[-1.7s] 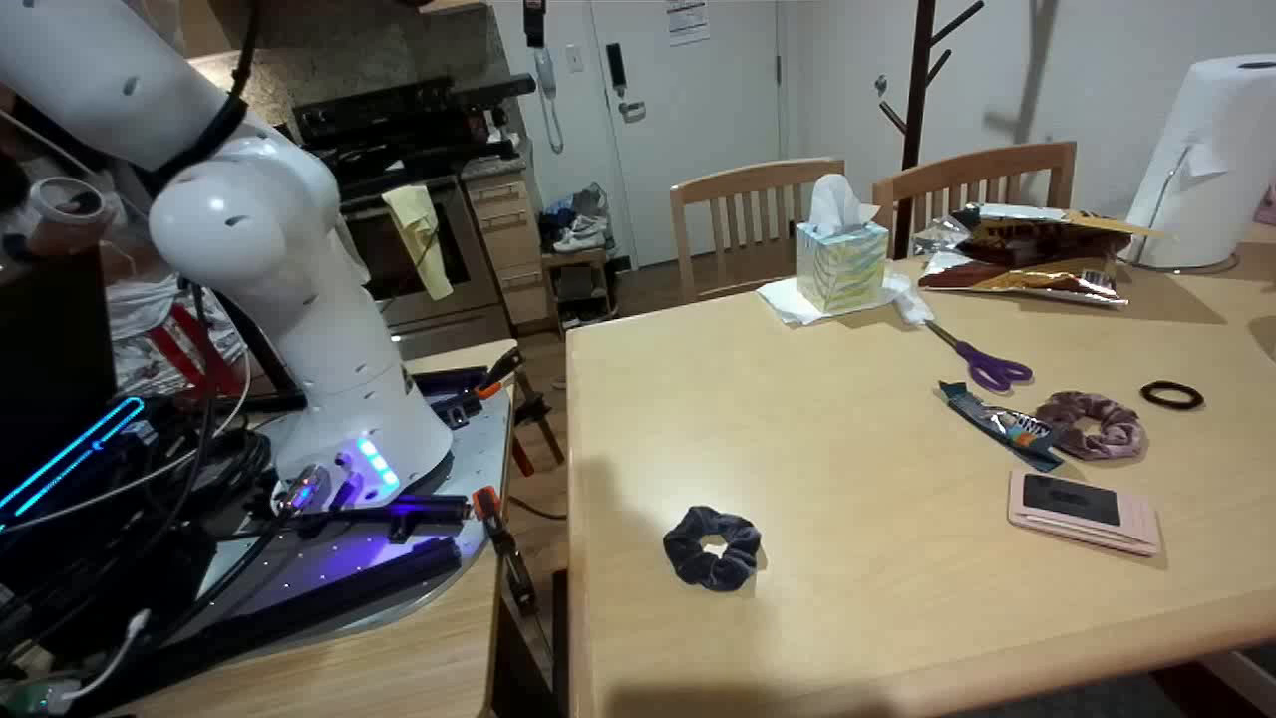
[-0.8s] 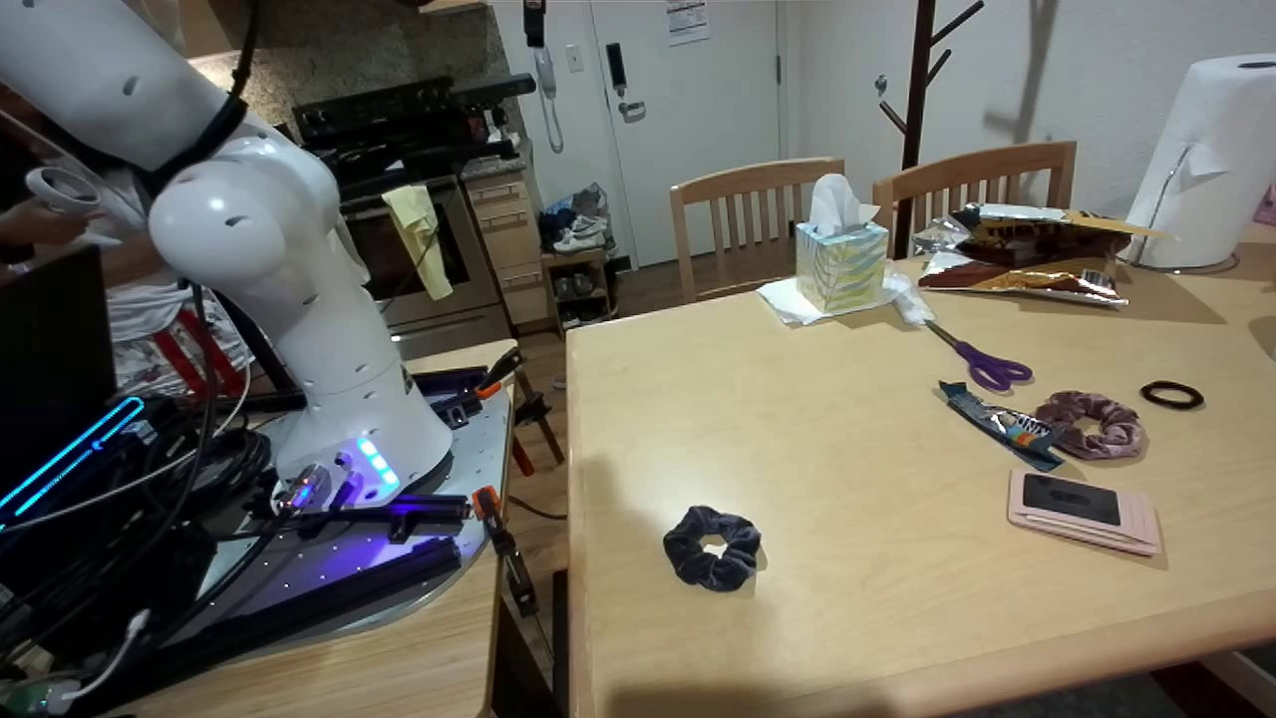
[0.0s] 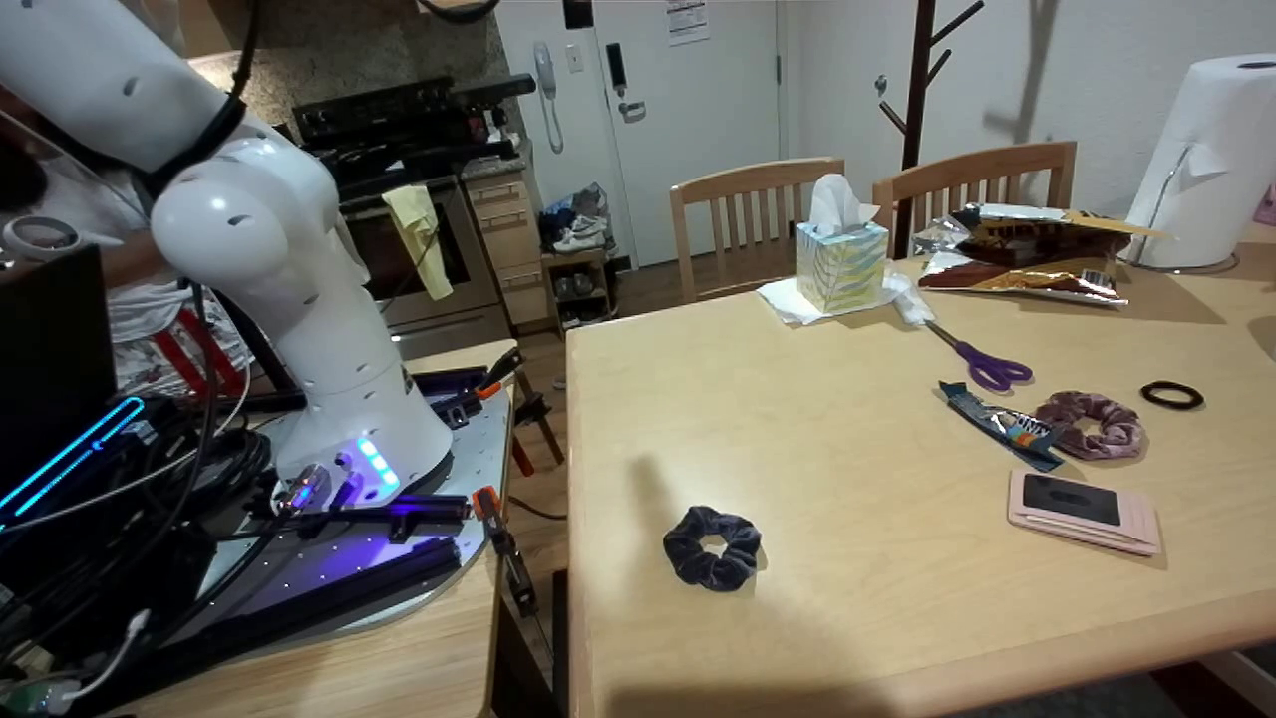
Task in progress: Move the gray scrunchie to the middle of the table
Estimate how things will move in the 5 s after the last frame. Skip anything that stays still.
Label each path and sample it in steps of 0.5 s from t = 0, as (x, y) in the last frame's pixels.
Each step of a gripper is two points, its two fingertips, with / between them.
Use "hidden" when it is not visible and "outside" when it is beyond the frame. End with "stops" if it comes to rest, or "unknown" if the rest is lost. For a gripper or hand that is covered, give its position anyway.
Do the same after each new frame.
gripper: (584, 27)/(576, 29) (631, 76)/(619, 66) (649, 165)/(645, 144) (646, 231)/(652, 199) (659, 230)/(664, 200) (679, 282)/(693, 252) (651, 327)/(686, 290) (633, 339)/(681, 299) (609, 359)/(653, 320) (580, 379)/(630, 350) (588, 404)/(641, 382)

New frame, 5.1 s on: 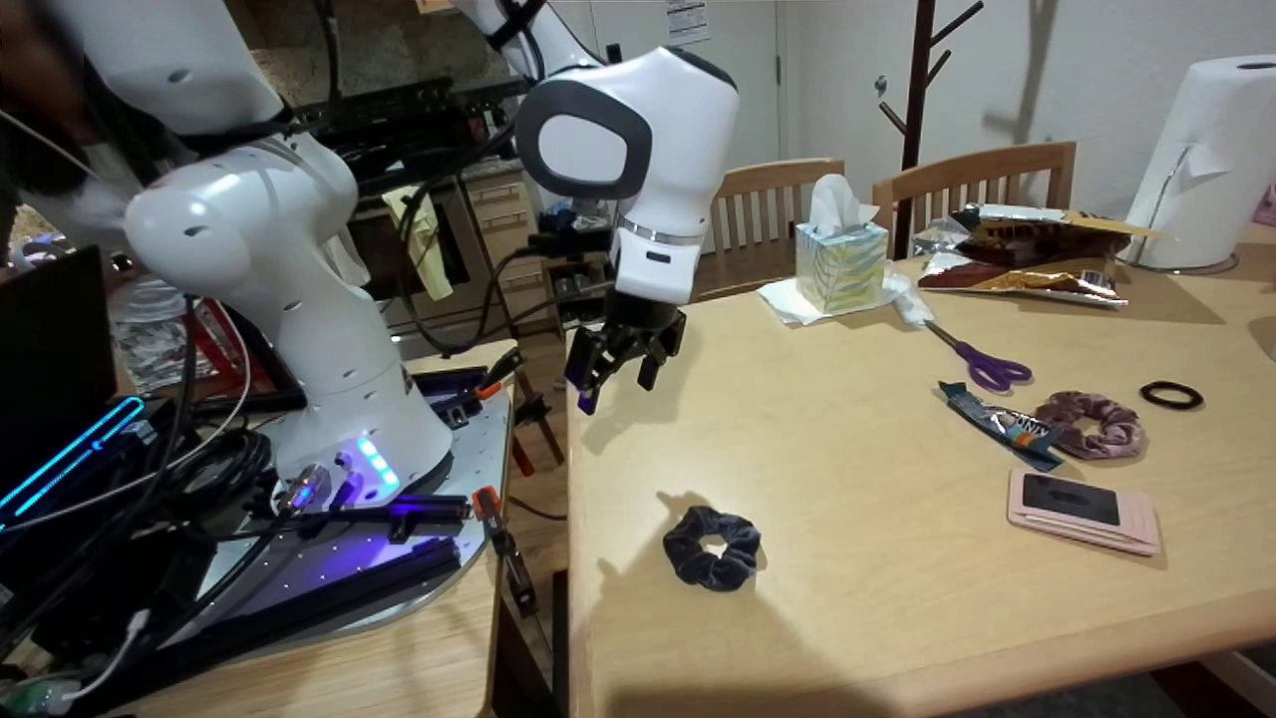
gripper: (587, 409)/(642, 388) (626, 447)/(682, 419) (643, 497)/(700, 462) (666, 536)/(725, 492) (682, 453)/(729, 409) (672, 420)/(716, 379) (668, 448)/(716, 409) (684, 441)/(732, 404) (667, 474)/(718, 440) (665, 508)/(718, 472) (688, 522)/(730, 474)

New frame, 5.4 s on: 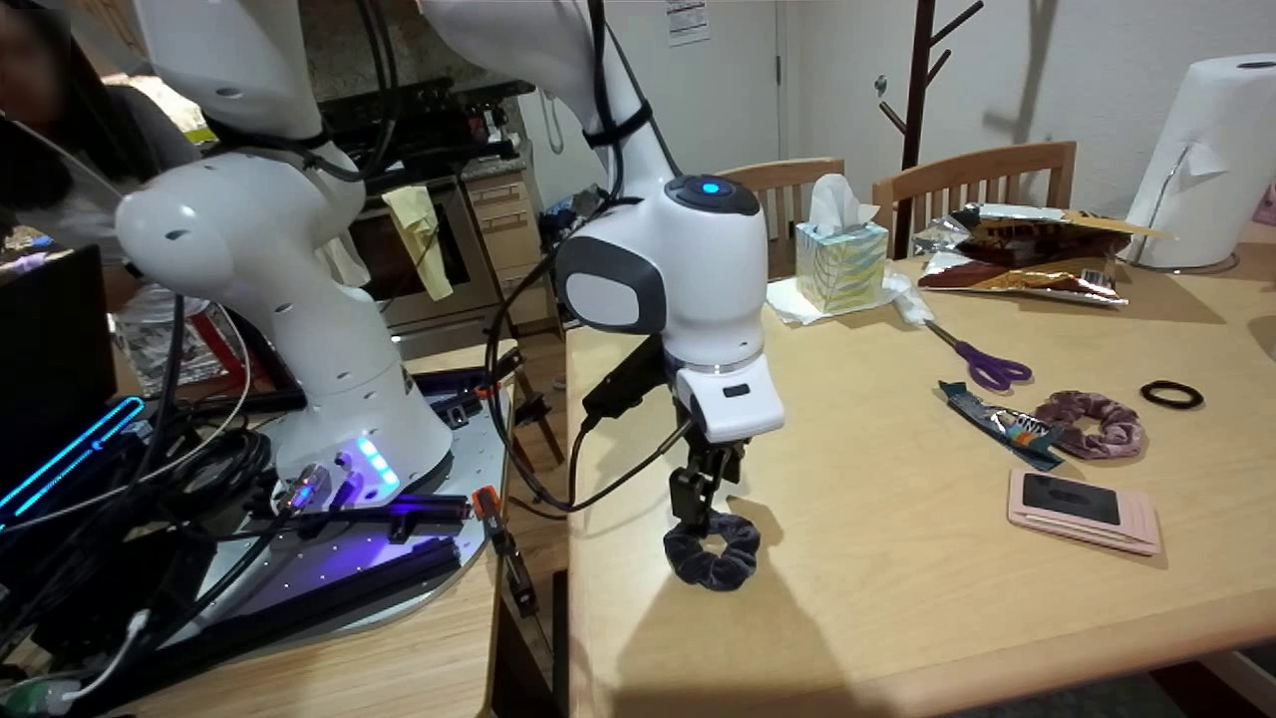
dark gray velvet scrunchie: (712, 548) (716, 543) (720, 529) (732, 480) (766, 398) (809, 309) (850, 245) (878, 215) (879, 213) (885, 212) (926, 209)
gripper: (699, 527)/(729, 481) (707, 526)/(719, 504) (714, 516)/(716, 512) (719, 457)/(720, 454) (755, 373)/(756, 371) (797, 288)/(797, 286) (839, 215)/(839, 213) (866, 193)/(867, 191) (867, 192)/(867, 190) (866, 192)/(867, 190) (924, 163)/(924, 161)

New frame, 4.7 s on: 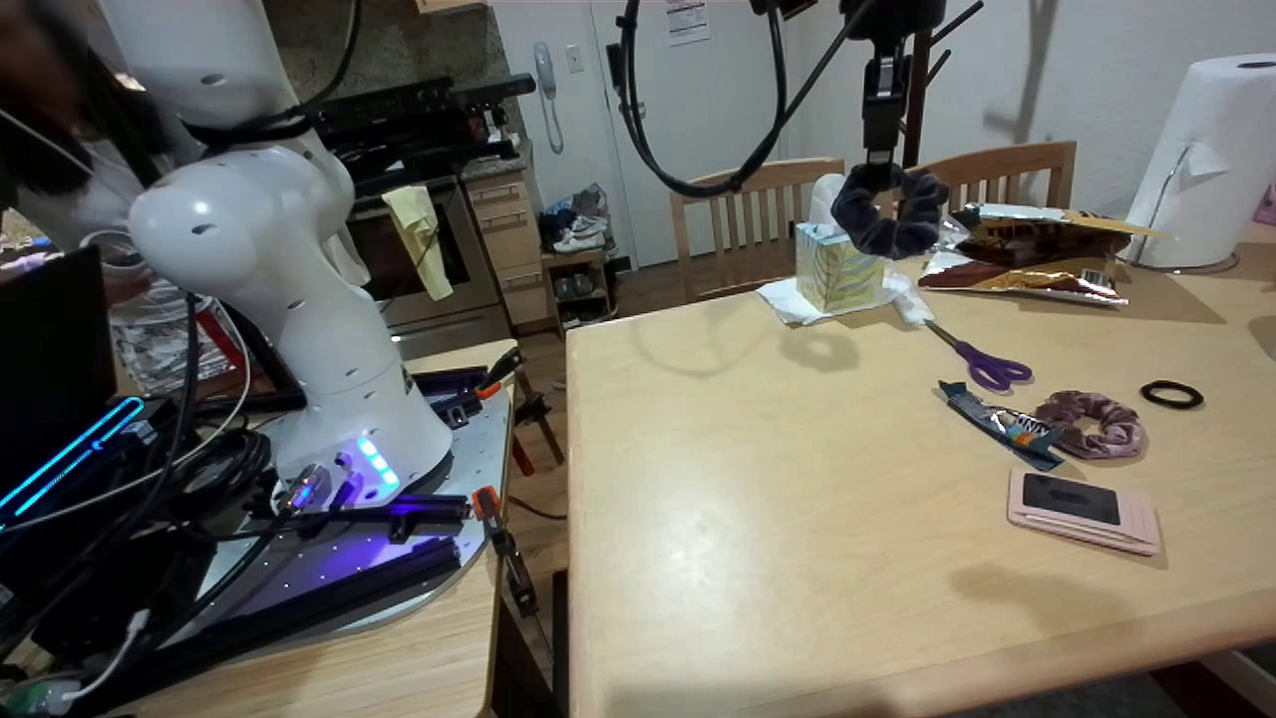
dark gray velvet scrunchie: (889, 211) (958, 207) (986, 208) (993, 212) (1001, 215) (955, 306) (921, 375) stops
gripper: (878, 188)/(878, 186) (955, 167)/(955, 165) (979, 200)/(979, 199) (989, 195)/(989, 193) (992, 191)/(994, 190) (987, 189)/(995, 182) (987, 190)/(995, 182) (997, 187)/(1014, 169) (1021, 185)/(1046, 165) (986, 169)/(1011, 155) (931, 140)/(923, 132)

